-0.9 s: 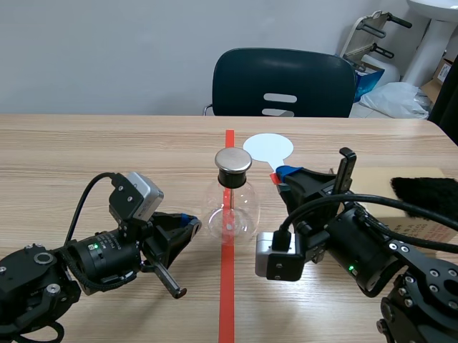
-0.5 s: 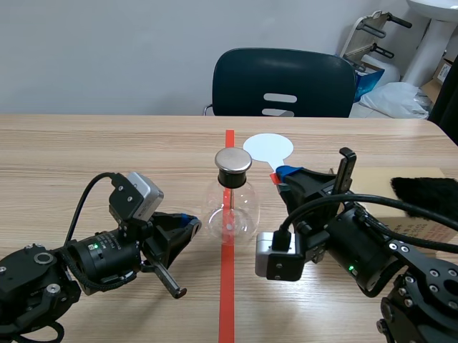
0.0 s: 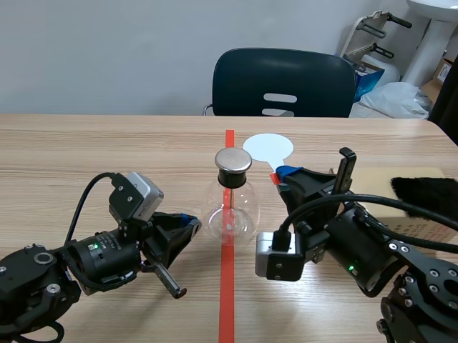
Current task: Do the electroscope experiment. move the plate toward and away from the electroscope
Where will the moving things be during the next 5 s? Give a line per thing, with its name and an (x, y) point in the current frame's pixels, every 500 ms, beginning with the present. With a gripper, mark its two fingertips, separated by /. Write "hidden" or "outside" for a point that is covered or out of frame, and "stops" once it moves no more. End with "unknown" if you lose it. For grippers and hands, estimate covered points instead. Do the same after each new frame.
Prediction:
white round plate with handle: (269, 149) (266, 151) (264, 151) (264, 152) (278, 146) (289, 140) (286, 138) (263, 143) (240, 147) (242, 146) (288, 129)
robot's right gripper: (278, 177)/(279, 176) (276, 178)/(276, 177) (274, 179)/(275, 178) (274, 179)/(275, 178) (286, 173)/(286, 172) (299, 168)/(299, 168) (301, 161)/(301, 160) (279, 167)/(279, 166) (257, 179)/(257, 178) (258, 178)/(258, 177) (294, 158)/(295, 157)

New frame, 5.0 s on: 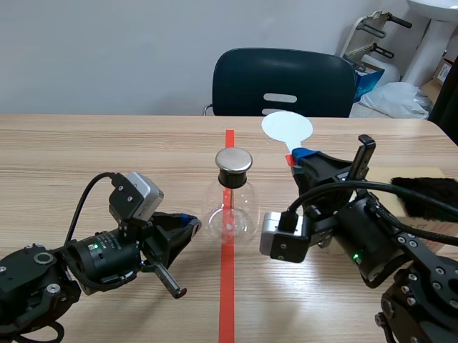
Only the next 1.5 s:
white round plate with handle: (288, 129) (290, 129) (247, 144) (235, 150)
robot's right gripper: (294, 158)/(295, 157) (296, 158)/(296, 157) (260, 177)/(260, 176) (253, 182)/(253, 182)

